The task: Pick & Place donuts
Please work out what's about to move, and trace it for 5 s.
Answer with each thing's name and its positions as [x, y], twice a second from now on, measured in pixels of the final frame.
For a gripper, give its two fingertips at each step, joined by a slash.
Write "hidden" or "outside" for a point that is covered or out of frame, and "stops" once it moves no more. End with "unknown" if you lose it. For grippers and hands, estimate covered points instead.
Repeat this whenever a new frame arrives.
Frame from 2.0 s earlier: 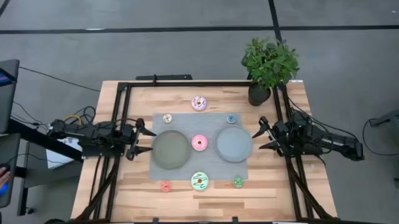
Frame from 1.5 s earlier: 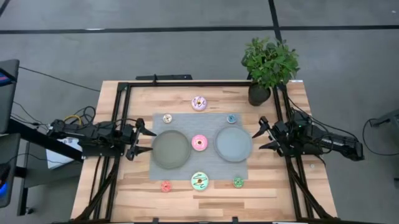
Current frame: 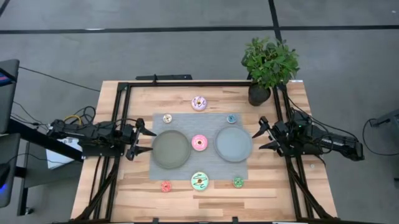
robot's right gripper: [258, 148]/[252, 138] [258, 148]/[252, 138] [258, 147]/[252, 138] [258, 147]/[252, 138] [258, 147]/[252, 138] [258, 147]/[252, 138] [256, 144]/[251, 134] [255, 141]/[250, 132] [254, 139]/[251, 129] stops

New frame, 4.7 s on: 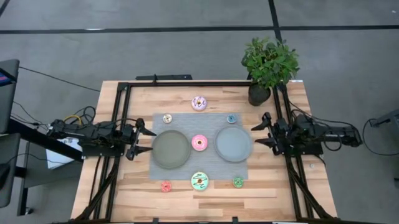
robot's right gripper: [254, 140]/[251, 130] [249, 139]/[248, 128] [231, 141]/[230, 130] [211, 139]/[212, 128] [200, 129]/[202, 118] [198, 122]/[200, 112] [195, 118]/[197, 108] [194, 114]/[196, 105] stops

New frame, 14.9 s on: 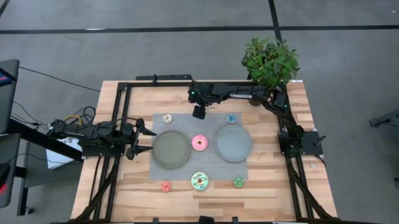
robot's right gripper: [197, 108]/[199, 100] [198, 108]/[200, 100] [198, 107]/[201, 99] [197, 105]/[201, 97] [197, 104]/[200, 96] [195, 103]/[199, 95] [197, 103]/[200, 95] [206, 111]/[208, 102] [205, 113]/[208, 104] [198, 111]/[202, 103] [198, 105]/[202, 97]

